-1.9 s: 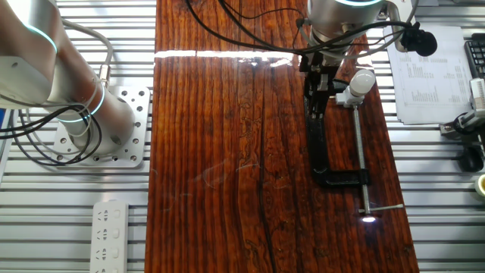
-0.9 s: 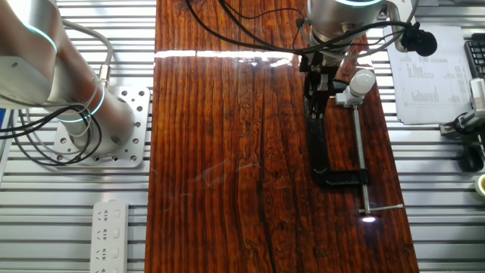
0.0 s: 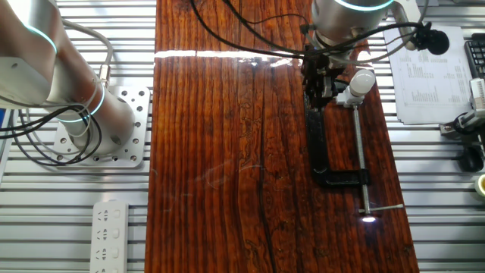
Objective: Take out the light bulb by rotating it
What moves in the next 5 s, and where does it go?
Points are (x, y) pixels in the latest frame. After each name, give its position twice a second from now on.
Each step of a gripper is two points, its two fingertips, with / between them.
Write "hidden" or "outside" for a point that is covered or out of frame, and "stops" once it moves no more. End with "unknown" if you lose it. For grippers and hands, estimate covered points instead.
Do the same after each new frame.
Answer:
gripper: (307, 81)/(314, 109) (314, 91)/(315, 96) (328, 94)/(328, 94) (346, 90)/(346, 90) (352, 86)/(352, 86) (354, 88)/(354, 88) (354, 88)/(354, 88) (354, 87)/(354, 87) (364, 77)/(370, 86) (364, 68)/(376, 88) (363, 65)/(376, 85)

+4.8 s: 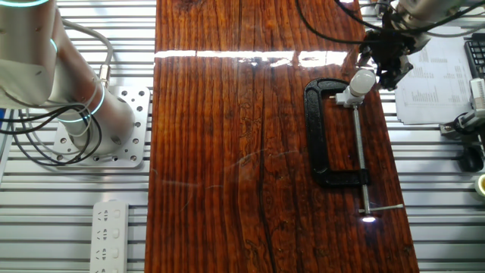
gripper: (363, 67)/(376, 86) (361, 66)/(374, 85) (360, 69)/(374, 88) (358, 70)/(370, 90) (362, 71)/(368, 89) (364, 71)/(367, 88) (364, 66)/(367, 91) (363, 71)/(366, 87) stops

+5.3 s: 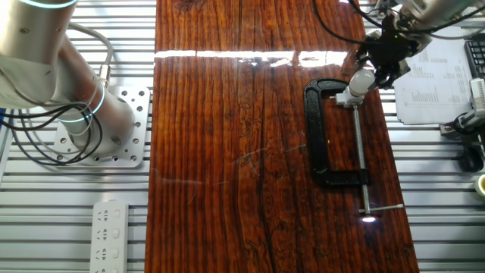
gripper: (359, 73)/(369, 87) (357, 75)/(371, 86) (355, 76)/(372, 84) (355, 78)/(372, 82) (355, 80)/(372, 80) (355, 80)/(372, 80) (355, 80)/(372, 80) (355, 80)/(372, 80) (355, 79)/(373, 79) (359, 69)/(389, 72) (356, 68)/(397, 76)

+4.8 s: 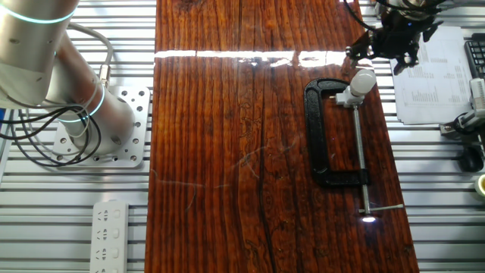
gripper: (353, 67)/(394, 73) (358, 67)/(397, 82) (362, 69)/(389, 89) (355, 66)/(376, 91) (355, 64)/(373, 90) (356, 66)/(371, 92) (359, 71)/(366, 89) (359, 69)/(365, 90) (360, 72)/(365, 88) stops

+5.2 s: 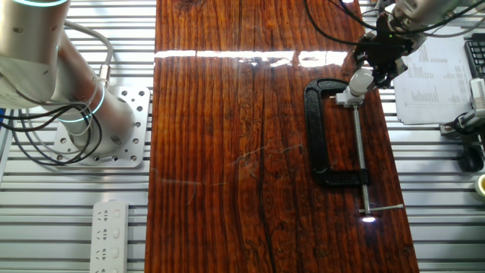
gripper: (357, 74)/(368, 87) (355, 75)/(370, 85) (354, 77)/(371, 83) (353, 79)/(371, 81) (354, 80)/(371, 80) (354, 82)/(370, 78) (354, 81)/(370, 77) (354, 81)/(370, 77) stops

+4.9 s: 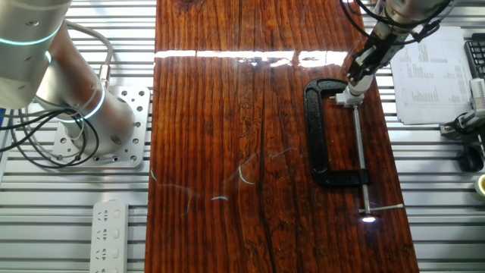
gripper: (355, 83)/(368, 75) (355, 83)/(367, 74) (354, 84)/(367, 74) (350, 83)/(373, 69) (350, 77)/(379, 70) (349, 71)/(382, 75) (354, 71)/(378, 80) (356, 71)/(376, 84) (355, 72)/(374, 86) stops

